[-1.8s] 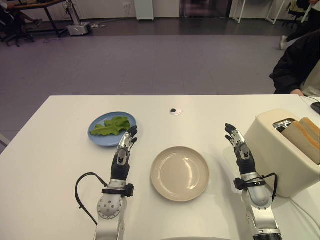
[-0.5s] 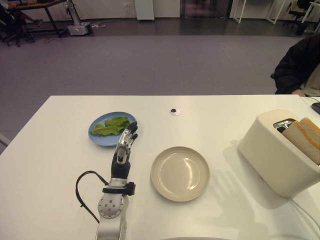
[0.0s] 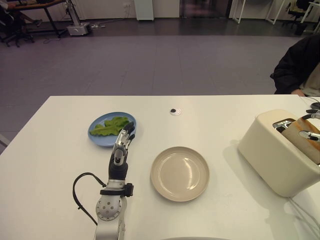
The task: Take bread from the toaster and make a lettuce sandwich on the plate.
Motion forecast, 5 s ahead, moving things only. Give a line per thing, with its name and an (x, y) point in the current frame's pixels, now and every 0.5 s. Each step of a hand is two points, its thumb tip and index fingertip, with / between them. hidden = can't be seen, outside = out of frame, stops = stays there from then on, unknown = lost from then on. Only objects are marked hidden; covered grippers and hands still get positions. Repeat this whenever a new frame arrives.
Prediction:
bread slice: (310, 136) (309, 137) (309, 136) (305, 117) (263, 111) (198, 122) (179, 172) (179, 178) stops
left robot hand: (118, 160)/(132, 122) (115, 161)/(130, 123) (114, 162)/(129, 123) (113, 162)/(128, 122) (114, 161)/(128, 122) (115, 161)/(130, 121) (116, 161)/(130, 121) (115, 161)/(130, 121) (115, 132)/(120, 103) (117, 115)/(109, 99) (114, 124)/(103, 111)
right robot hand: (299, 133)/(302, 118) (304, 129)/(306, 117) (308, 132)/(310, 120) outside outside (216, 115)/(218, 97) (191, 162)/(187, 149) (203, 142)/(190, 134) (228, 125)/(200, 109) (239, 129)/(207, 107) (238, 135)/(207, 114)

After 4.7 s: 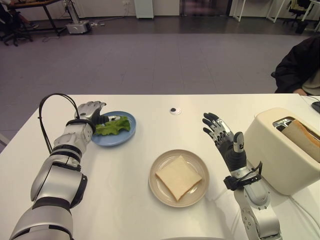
green lettuce leaf: (111, 127) (110, 126) (110, 125) (113, 121) (153, 115) (188, 157) (186, 170) stops
left robot hand: (119, 118)/(106, 104) (111, 127)/(102, 115) (102, 137)/(98, 127) (102, 128)/(102, 118) (139, 112)/(142, 104) (172, 152)/(177, 141) (179, 176)/(183, 148) (176, 149)/(174, 116) (131, 143)/(160, 110) (118, 152)/(139, 124) (114, 156)/(132, 130)
right robot hand: (239, 134)/(208, 113) (237, 136)/(206, 114) (235, 137)/(205, 116) (234, 137)/(203, 116) (234, 137)/(203, 116) (256, 122)/(226, 101) (257, 122)/(227, 101) (262, 120)/(230, 97) (319, 125)/(314, 112) (308, 127)/(317, 114) (294, 130)/(302, 116)

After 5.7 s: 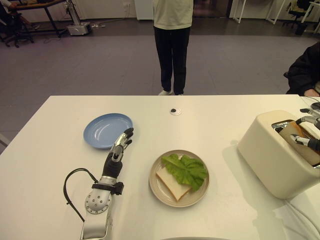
bread slice: (299, 143) (300, 133) (297, 97) (228, 135) (184, 161) (180, 170) (178, 175) (179, 174) (179, 172) (179, 172) (178, 168)
left robot hand: (115, 156)/(133, 128) (115, 155)/(133, 127) (118, 155)/(134, 127) (119, 155)/(134, 126) (120, 155)/(135, 126) (121, 155)/(135, 126) (126, 157)/(140, 131) (141, 161)/(151, 144) (157, 166)/(163, 158) (165, 197)/(169, 191) (162, 230)/(166, 220)
right robot hand: (291, 136)/(297, 122) (299, 121)/(303, 107) outside outside (196, 149)/(195, 137) (190, 158)/(189, 146) (191, 166)/(188, 156) (195, 174)/(191, 169) (199, 182)/(194, 181) (206, 207)/(199, 207) (204, 230)/(196, 224)

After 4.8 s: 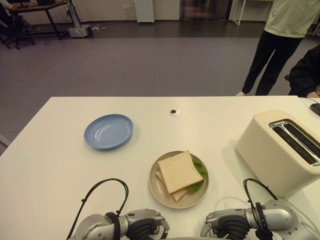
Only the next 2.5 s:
bread slice: (178, 179) (174, 170) (179, 148) (182, 136) stops
bread slice: (179, 172) (175, 164) (181, 143) (184, 131) stops
green lettuce leaf: (186, 173) (182, 165) (187, 146) (189, 134) stops
beige plate: (178, 179) (174, 171) (180, 149) (183, 137) stops
left robot hand: (162, 239)/(167, 229) (162, 217)/(163, 207) (167, 182)/(165, 173) (166, 162)/(166, 152) (137, 154)/(150, 132) (114, 147)/(138, 116)
right robot hand: (211, 238)/(202, 235) (193, 219)/(186, 208) (187, 188)/(183, 178) (194, 165)/(188, 154) (239, 142)/(214, 123) (275, 124)/(235, 98)

